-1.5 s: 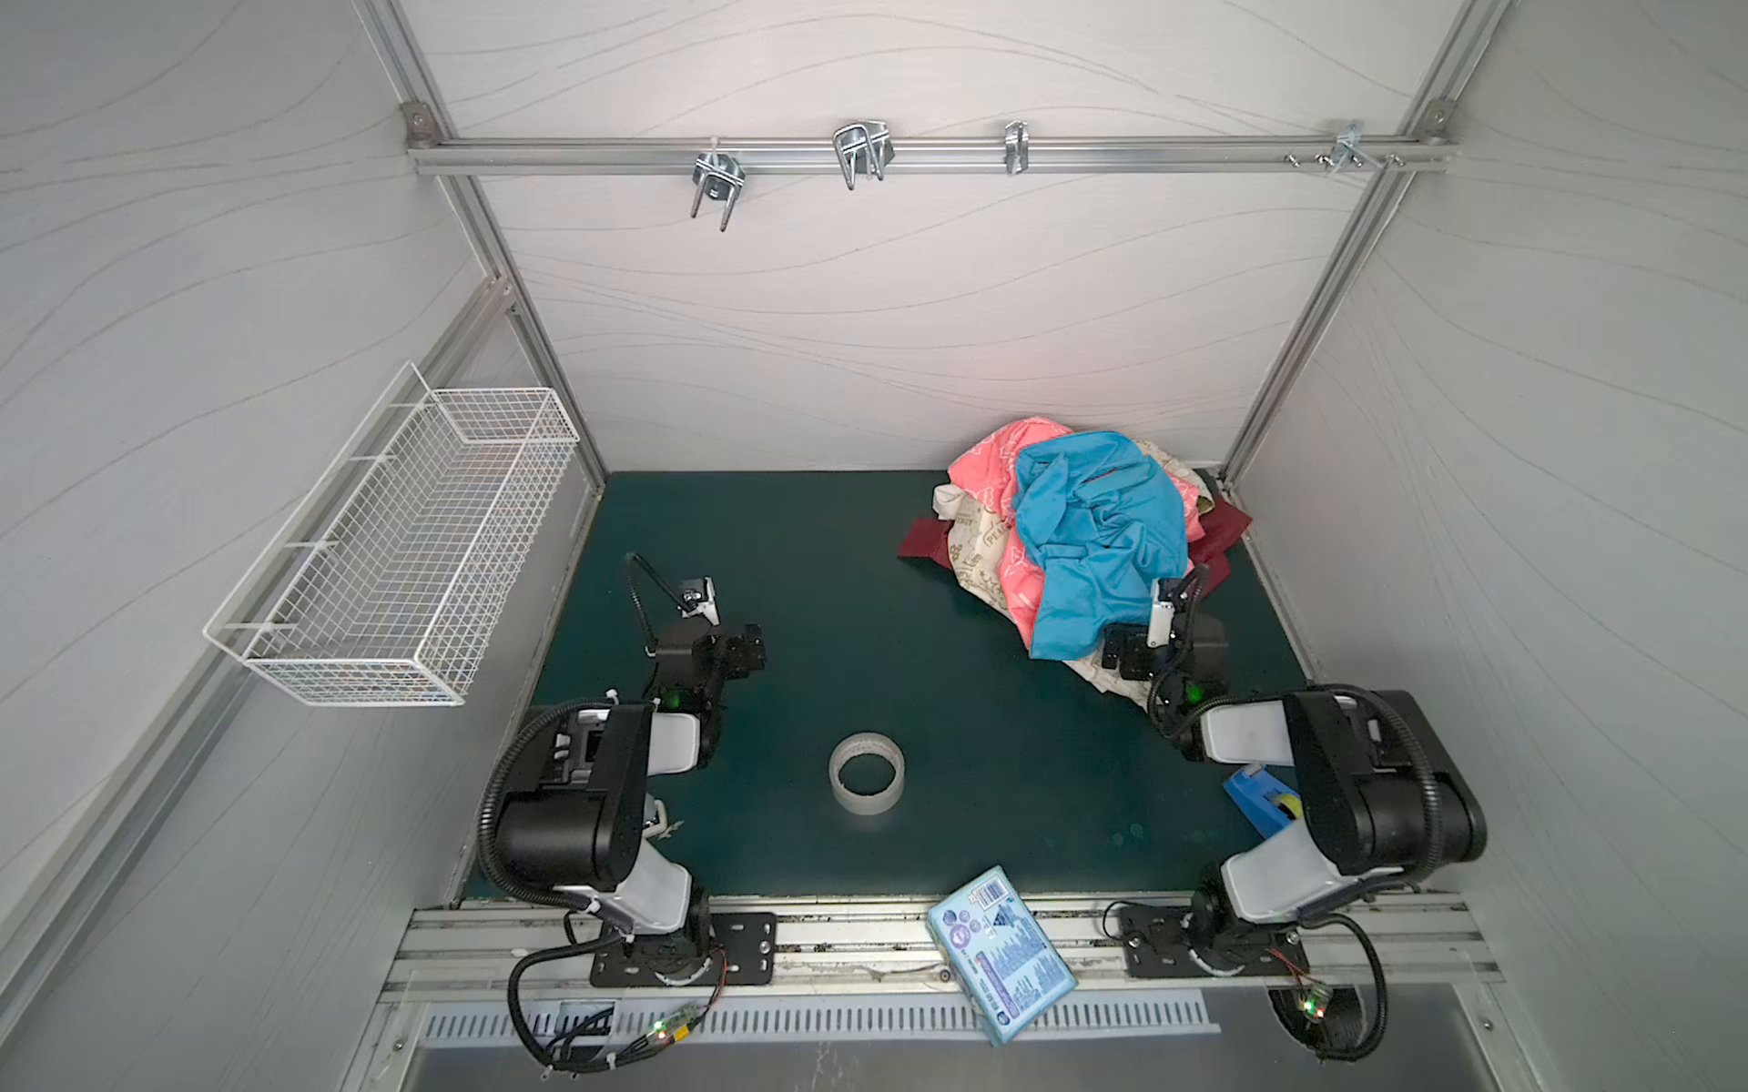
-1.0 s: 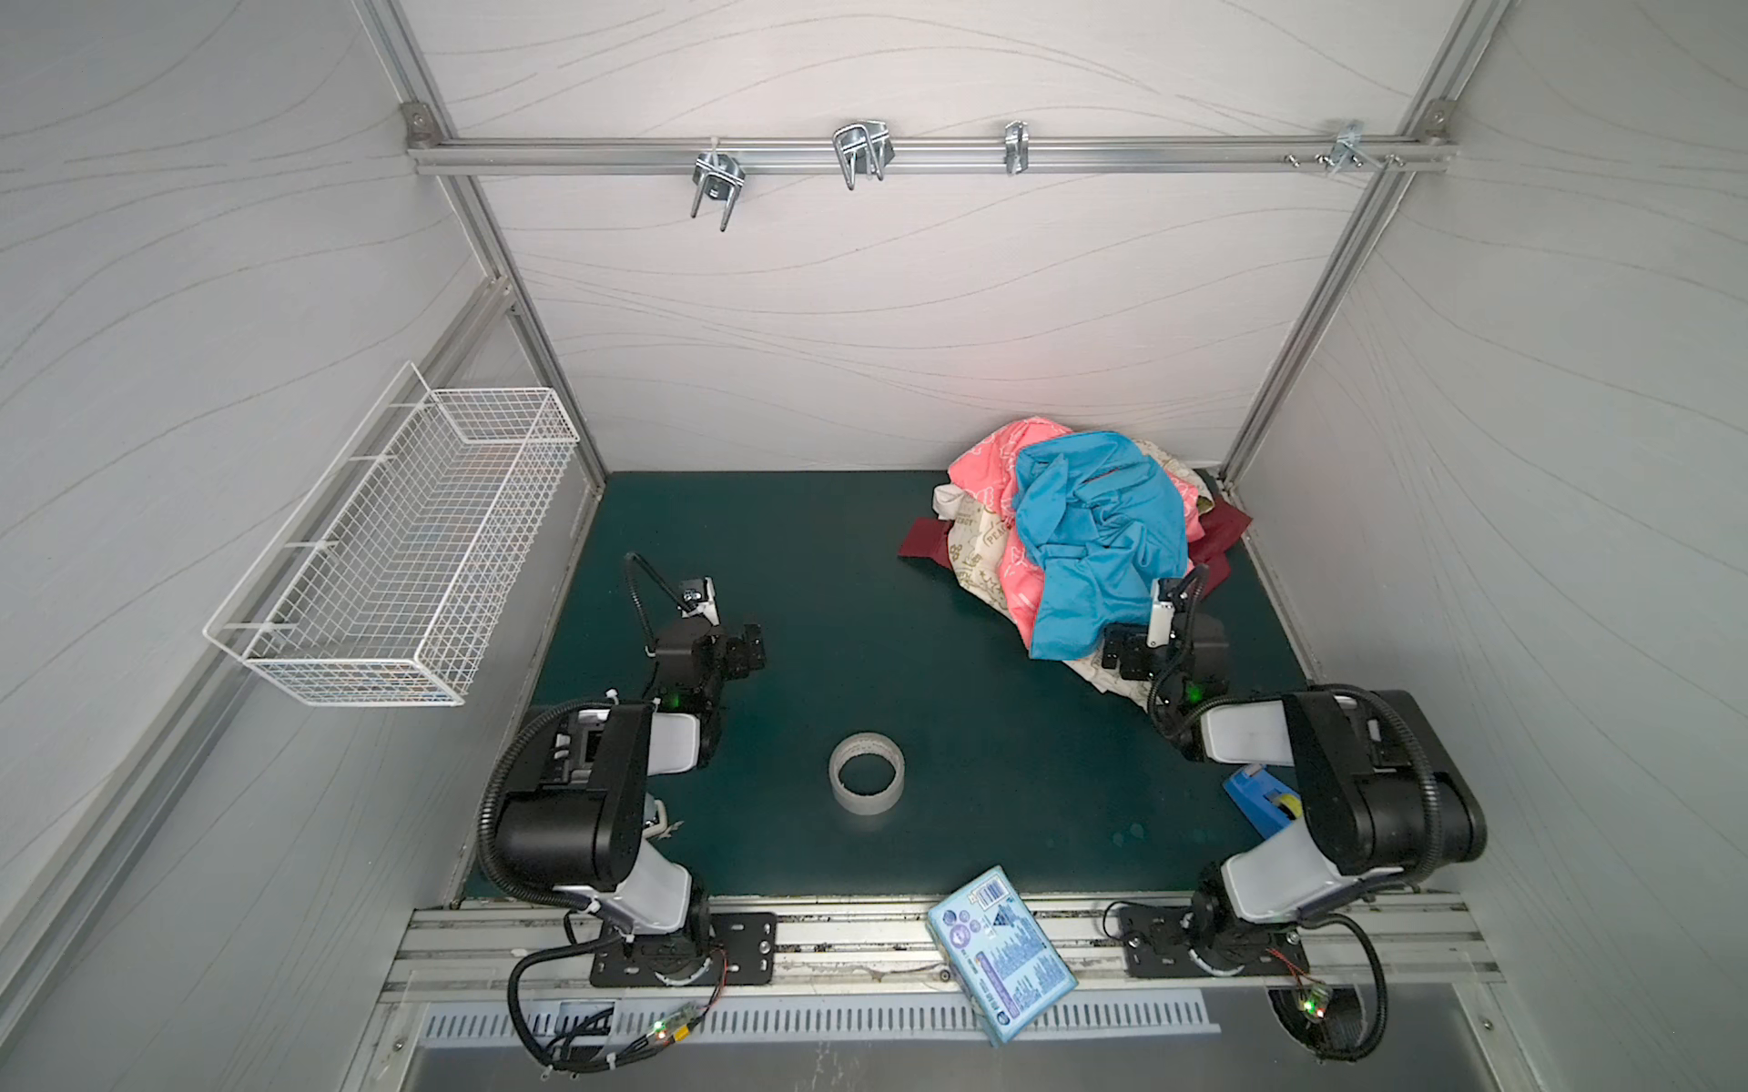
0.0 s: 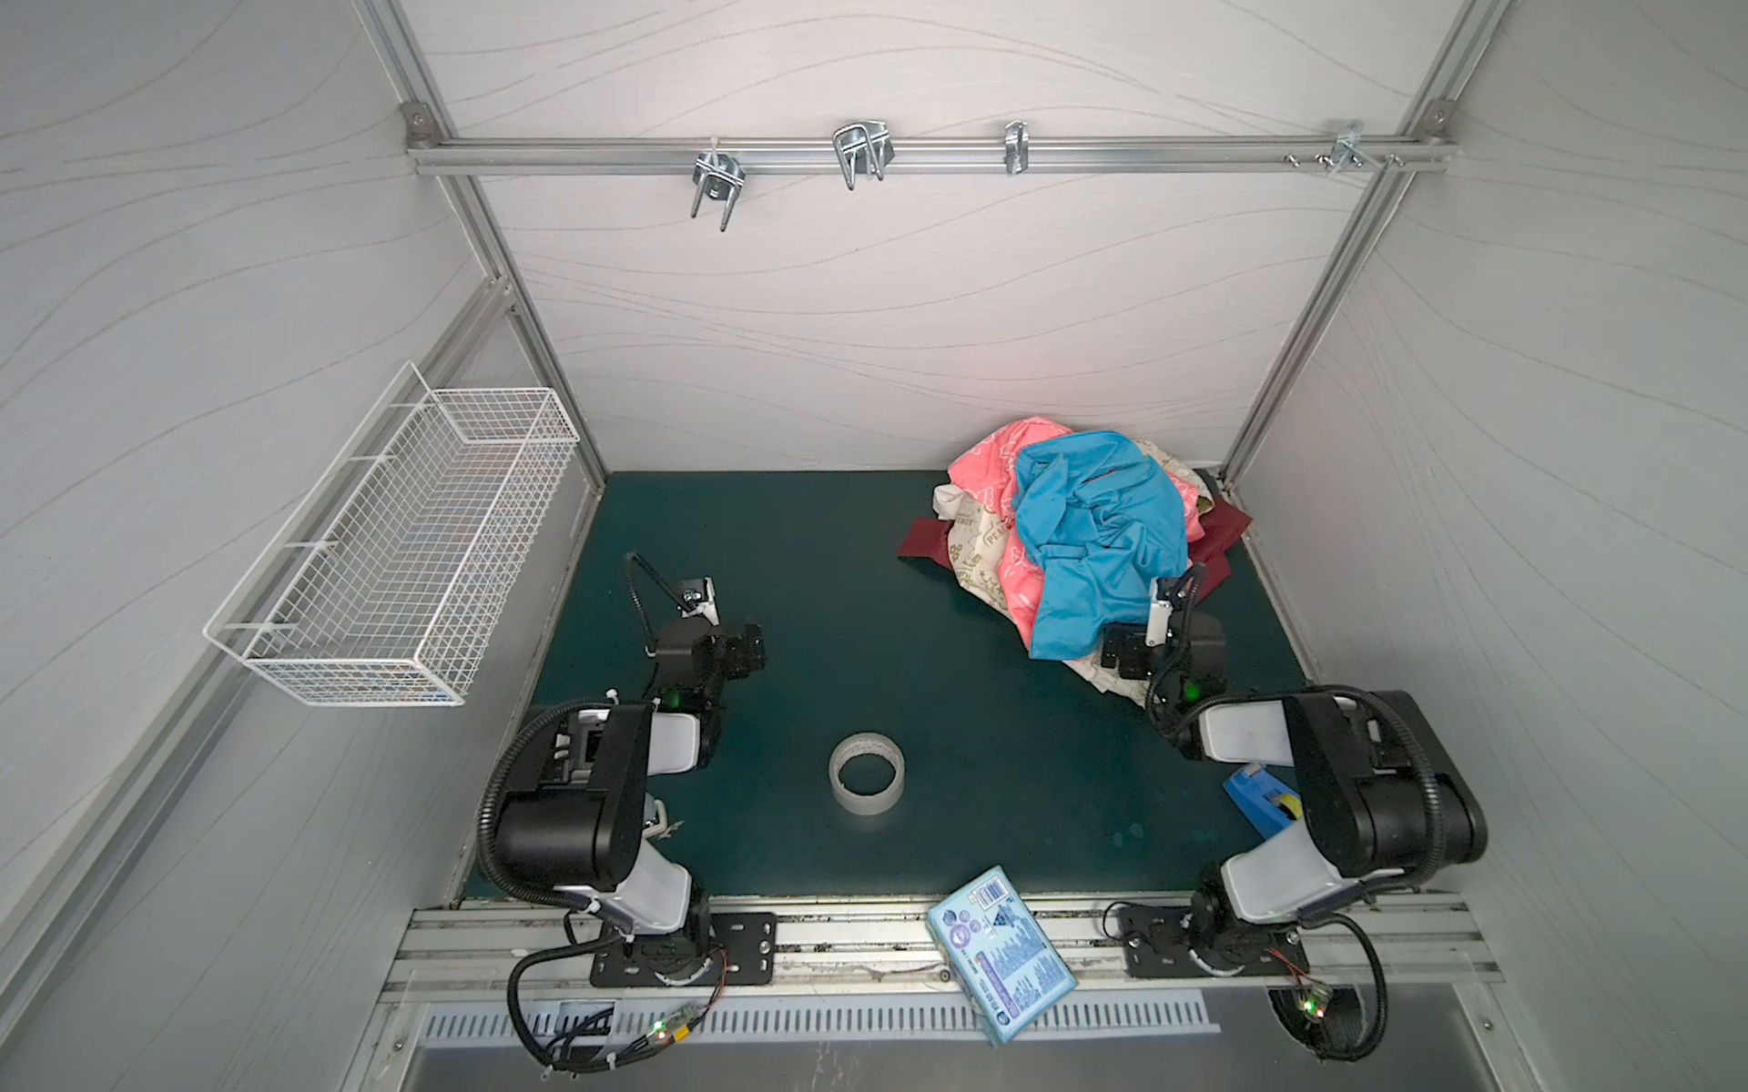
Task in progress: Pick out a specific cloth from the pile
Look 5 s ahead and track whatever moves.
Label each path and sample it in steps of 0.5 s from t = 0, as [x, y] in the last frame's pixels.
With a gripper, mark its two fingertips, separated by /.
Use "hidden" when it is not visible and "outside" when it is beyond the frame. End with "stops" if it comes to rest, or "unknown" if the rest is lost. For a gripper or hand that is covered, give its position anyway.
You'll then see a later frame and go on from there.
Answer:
robot's left gripper: [687, 627]/[751, 620] [682, 602]/[743, 595] [763, 569]/[816, 575] [823, 623]/[860, 645] stops
robot's right gripper: [1106, 625]/[1169, 629] [1119, 594]/[1186, 601] [1140, 593]/[1213, 609] [1049, 551]/[1124, 545] [948, 534]/[1002, 522] [947, 512]/[993, 500] [970, 506]/[1012, 495] [975, 504]/[1003, 498] [982, 503]/[1012, 496] [1004, 495]/[1005, 495] [1041, 458]/[1043, 458]

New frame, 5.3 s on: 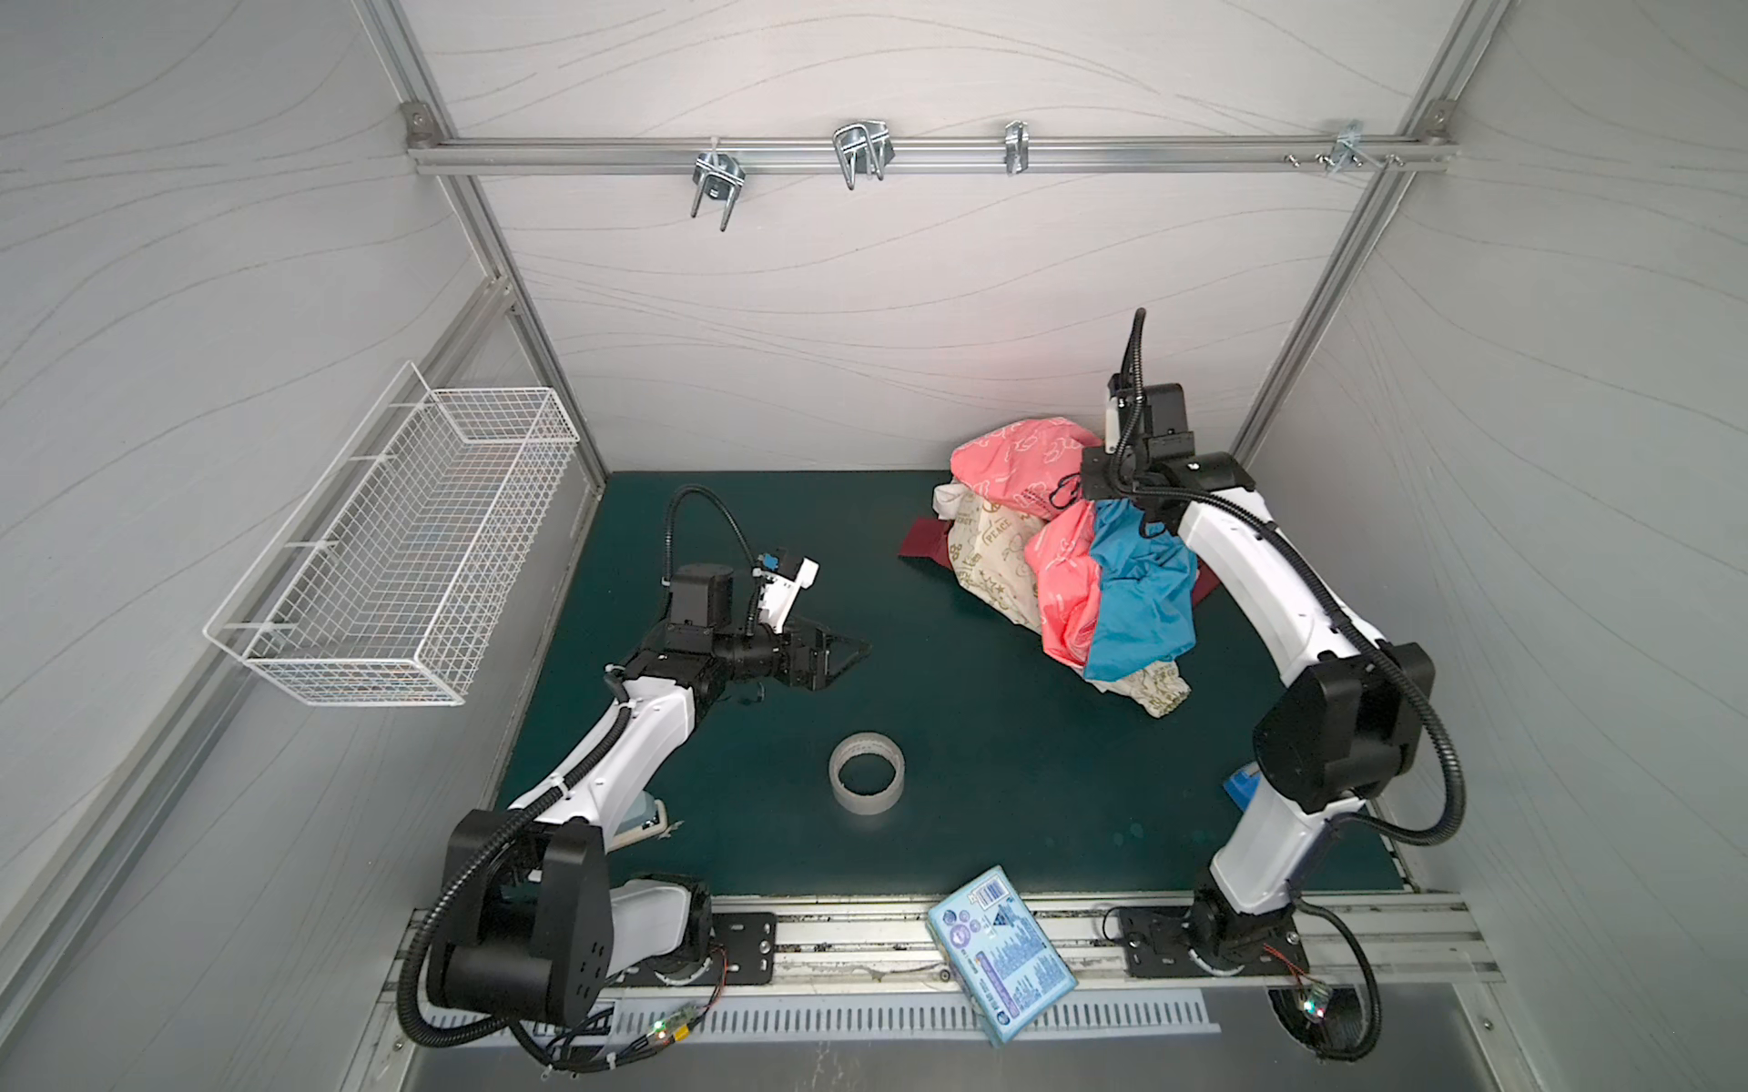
pink patterned cloth: [1062, 524] [1065, 527] [1062, 527] [1062, 527] [1062, 527] [1058, 530] [1055, 531] [1084, 509] [1115, 477] [1096, 446] [996, 454]
blue cloth: [1142, 573] [1144, 581] [1139, 587] [1139, 587] [1139, 587] [1135, 585] [1132, 584] [1163, 587] [1211, 625] [1223, 667] [1228, 670]
robot's left gripper: [831, 631]/[867, 649] [831, 631]/[867, 649] [831, 631]/[867, 649] [833, 637]/[869, 651] [836, 631]/[871, 644] [836, 628]/[871, 643] [836, 629]/[871, 643] [834, 614]/[870, 632] [827, 593]/[864, 615] [817, 584]/[859, 607] [783, 575]/[835, 610]
robot's right gripper: [1102, 465]/[1104, 465] [1114, 487]/[1141, 488] [1036, 472]/[1105, 460] [1006, 469]/[1067, 445] [1035, 479]/[1094, 456] [1020, 485]/[1072, 463] [1038, 475]/[1039, 474] [1100, 419]/[1102, 418] [1148, 338]/[1149, 338] [1145, 279]/[1147, 279] [993, 259]/[993, 259]

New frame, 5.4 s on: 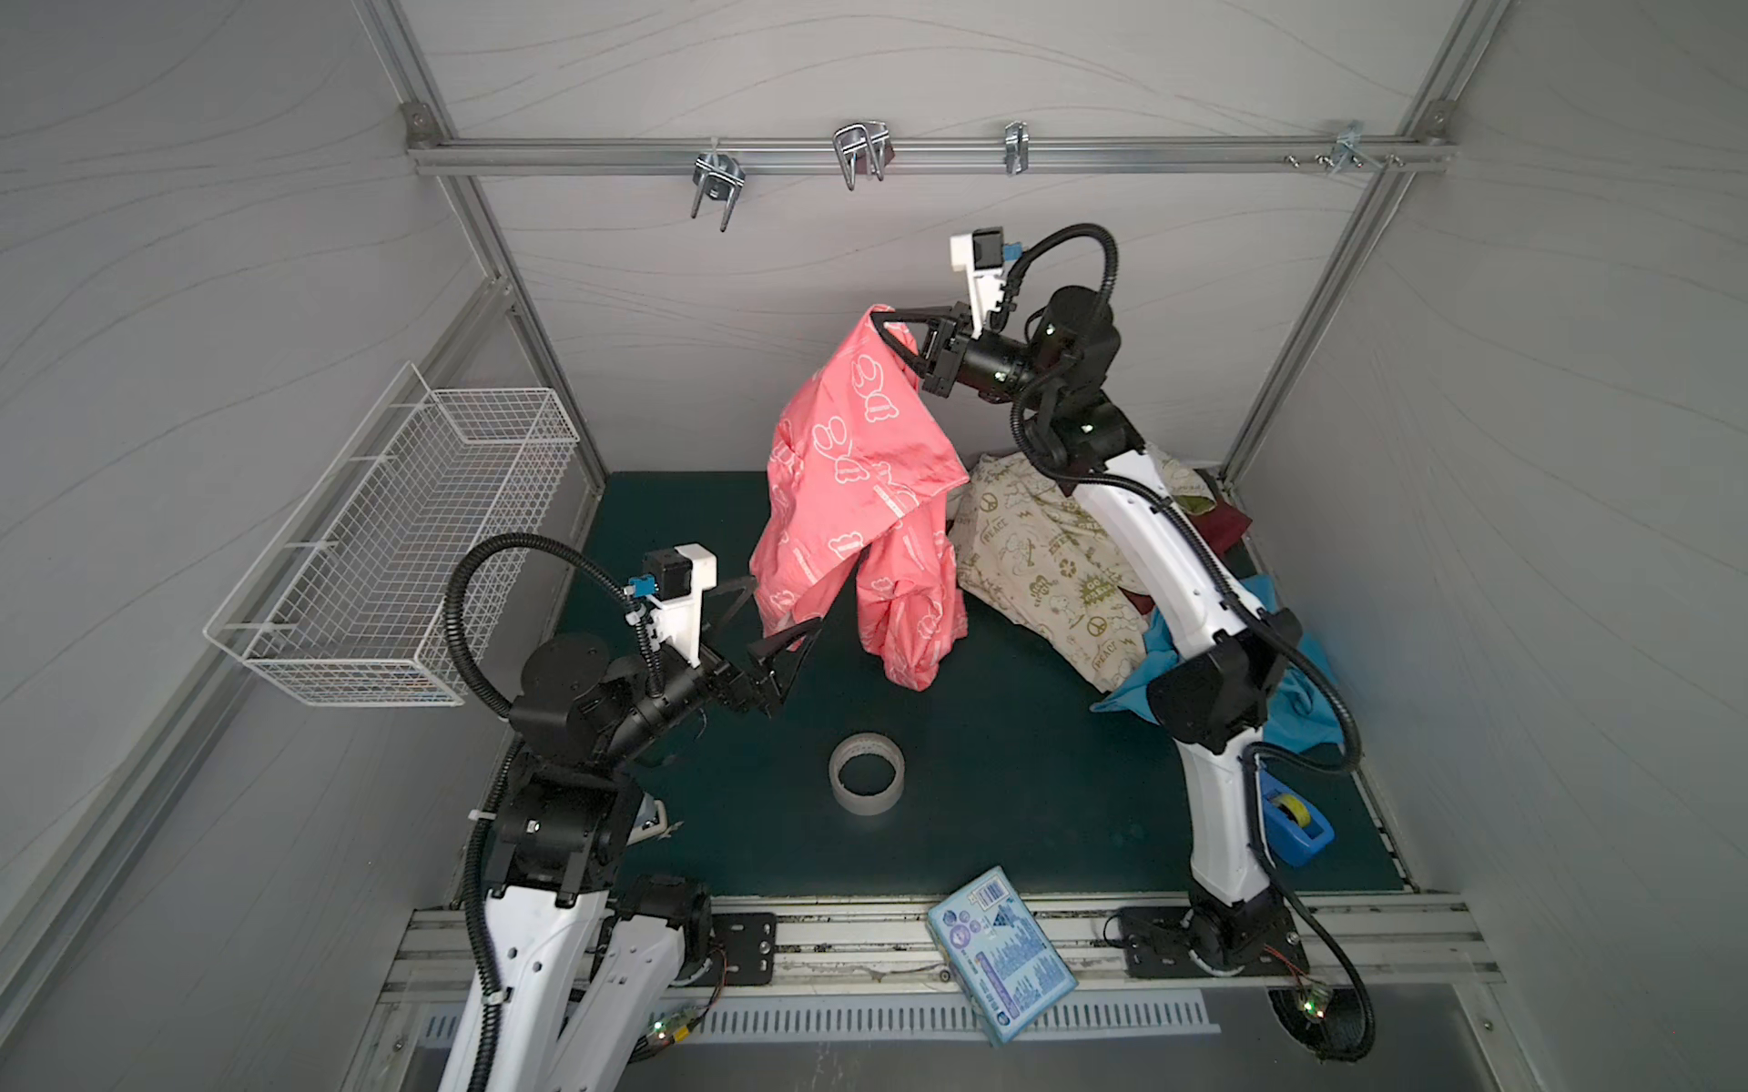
pink patterned cloth: [860, 502] [863, 554] [870, 590] [866, 595] [849, 595] [807, 605] [763, 613] stops
robot's left gripper: [756, 579]/[817, 618] [756, 579]/[817, 616] [758, 581]/[819, 618] [760, 581]/[820, 618] [761, 578]/[820, 613] [760, 578]/[820, 612] [759, 575]/[819, 609] [755, 575]/[816, 610] [750, 578]/[812, 616] [709, 571]/[781, 569] [647, 642]/[716, 625]
robot's right gripper: [874, 316]/[874, 316] [842, 433]/[842, 433] [852, 549]/[853, 548] [848, 581]/[858, 578] [829, 594]/[842, 591] [759, 620]/[768, 617] [723, 613]/[731, 609] [717, 619]/[729, 610] [817, 566]/[834, 560] [1060, 545]/[1115, 537] [1118, 631]/[1184, 638]

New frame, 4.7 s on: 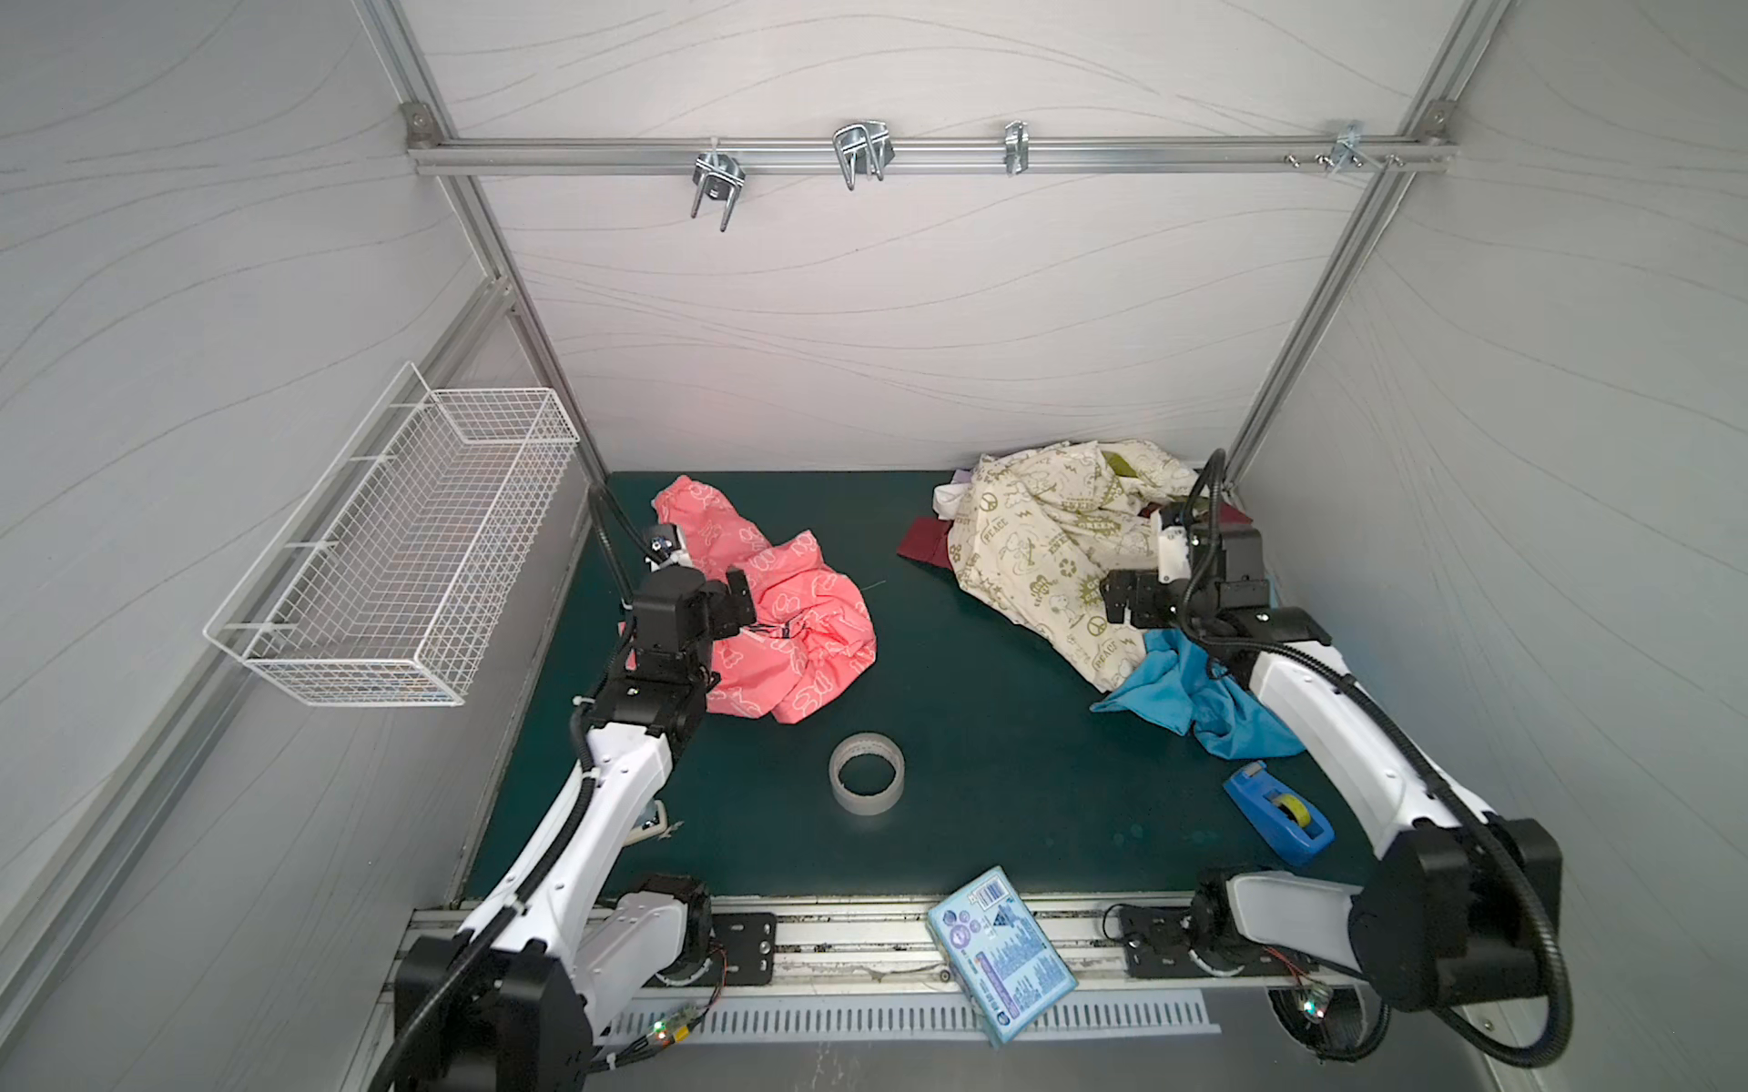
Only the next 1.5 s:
robot's left gripper: [655, 588]/[730, 571] [645, 631]/[714, 612] [661, 652]/[727, 635] [660, 625]/[725, 608]
robot's right gripper: [1104, 585]/[1170, 586] [1118, 629]/[1183, 637] stops

